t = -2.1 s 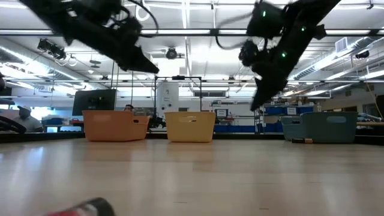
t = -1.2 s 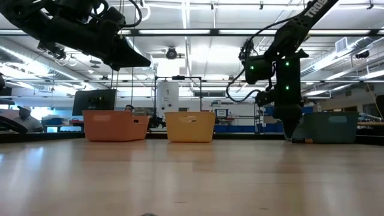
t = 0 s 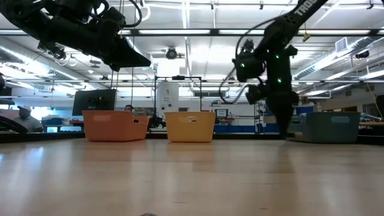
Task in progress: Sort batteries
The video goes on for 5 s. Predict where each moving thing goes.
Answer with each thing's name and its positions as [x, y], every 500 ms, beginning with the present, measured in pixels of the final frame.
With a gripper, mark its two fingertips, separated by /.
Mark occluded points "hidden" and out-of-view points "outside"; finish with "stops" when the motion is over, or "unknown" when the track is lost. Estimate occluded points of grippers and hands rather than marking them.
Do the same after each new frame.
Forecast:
black and copper battery: [292, 135] [223, 78] hidden hidden [197, 34] [215, 81] [211, 83] [203, 98] hidden hidden hidden
robot's left gripper: [151, 64]/[151, 64] [156, 35]/[155, 34] [155, 21]/[153, 17] [166, 19]/[160, 3] [153, 22]/[145, 11] [149, 29]/[145, 21] [152, 51]/[153, 48] [158, 61]/[158, 61] [155, 67]/[155, 67] stops
robot's right gripper: [283, 136]/[283, 136] [215, 70]/[214, 72] outside outside [191, 21]/[191, 23] [212, 78]/[212, 80] [205, 70]/[206, 71] [195, 94]/[196, 94] [194, 121]/[195, 121] [197, 126]/[199, 126] [199, 116]/[200, 117]

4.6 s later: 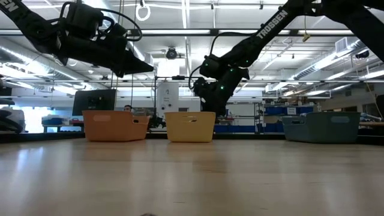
yellow basket: [190, 127] [190, 127] [190, 127] [190, 127] [190, 127] [190, 127] [191, 127] [210, 127] [212, 124] [209, 121] [207, 120]
robot's left gripper: [153, 69]/[154, 69] [153, 69]/[154, 69] [152, 77]/[152, 77] [152, 78]/[152, 78] [153, 75]/[153, 75] [150, 76]/[150, 76] [148, 79]/[148, 79] stops
robot's right gripper: [198, 126]/[199, 127] [200, 108]/[201, 108] [232, 67]/[232, 67] [320, 72]/[320, 73] [257, 110]/[258, 111] [221, 107]/[226, 111] [207, 126]/[215, 130] [214, 133]/[214, 133] [209, 120]/[209, 120] [203, 112]/[204, 112] [201, 112]/[201, 112]

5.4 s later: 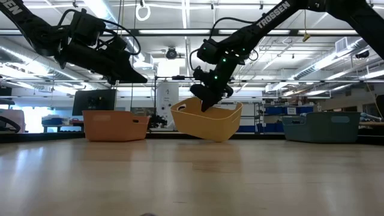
yellow basket: [206, 120] [209, 122] [212, 124] [214, 127] [214, 127] [212, 127] stops
robot's right gripper: [203, 110]/[203, 110] [211, 114]/[212, 114] [223, 128]/[223, 128] [213, 115]/[217, 115] [217, 91]/[217, 91] [215, 118]/[215, 118] [215, 88]/[215, 88] [309, 97]/[309, 97] outside outside outside

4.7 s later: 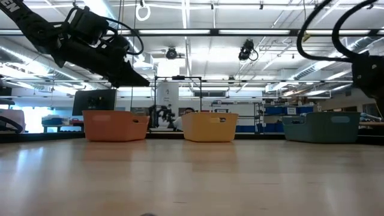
silver and black battery: hidden hidden [233, 65] [211, 33] [197, 12] [186, 29] [146, 103] [124, 145] [124, 145] [125, 145] [132, 136]
robot's left gripper: [149, 84]/[150, 84] [150, 83]/[150, 83] [147, 60]/[147, 60] [154, 27]/[151, 21] [190, 27]/[184, 9] [203, 18]/[198, 5] [201, 7]/[201, 6] [166, 70]/[165, 70] [127, 133]/[122, 132] [121, 154]/[115, 157] [123, 149]/[121, 150]
robot's right gripper: outside outside [294, 106]/[295, 108] [199, 14]/[200, 17] outside/[197, 1] outside/[198, 2] [197, 2]/[198, 2] [207, 36]/[209, 39] [209, 40]/[212, 44] stops

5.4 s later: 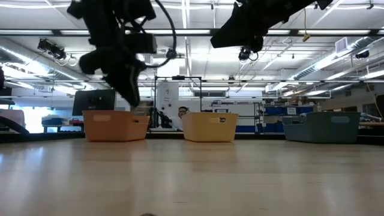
silver and black battery: [143, 104] [114, 104] hidden hidden hidden hidden hidden hidden hidden hidden hidden
robot's left gripper: [138, 108]/[136, 108] [110, 103]/[111, 103] [111, 128]/[112, 129] [124, 113]/[127, 115] [116, 80]/[116, 80] [59, 101]/[59, 101] outside outside outside [74, 141]/[75, 141] [174, 109]/[176, 108]
robot's right gripper: [212, 43]/[213, 46] [214, 45]/[215, 48] [214, 45]/[215, 48] [214, 46]/[216, 49] [222, 61]/[222, 61] [203, 81]/[203, 81] [184, 63]/[184, 64] [185, 67]/[185, 68] [185, 69]/[185, 70] [188, 76]/[189, 76] [219, 79]/[219, 80]

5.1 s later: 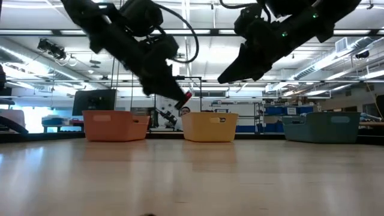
red and black battery: [183, 101] [192, 55] [193, 47] [199, 37] [200, 38] [200, 38] [200, 39] [200, 40] [207, 40] [216, 40] [223, 39]
robot's left gripper: [185, 102]/[185, 101] [195, 55]/[194, 53] [196, 46]/[195, 44] [202, 36]/[201, 33] [204, 38]/[203, 36] [204, 37]/[204, 35] [205, 38]/[204, 34] [206, 40]/[203, 30] [206, 43]/[204, 33] [205, 51]/[204, 42] [204, 56]/[203, 50]
robot's right gripper: [219, 80]/[219, 81] [206, 48]/[207, 52] [198, 30]/[201, 39] [197, 26]/[199, 35] [197, 28]/[198, 32] [197, 28]/[198, 32] [197, 28]/[198, 32] [197, 29]/[198, 33] [199, 25]/[200, 28] [199, 16]/[200, 20] [231, 45]/[232, 46]

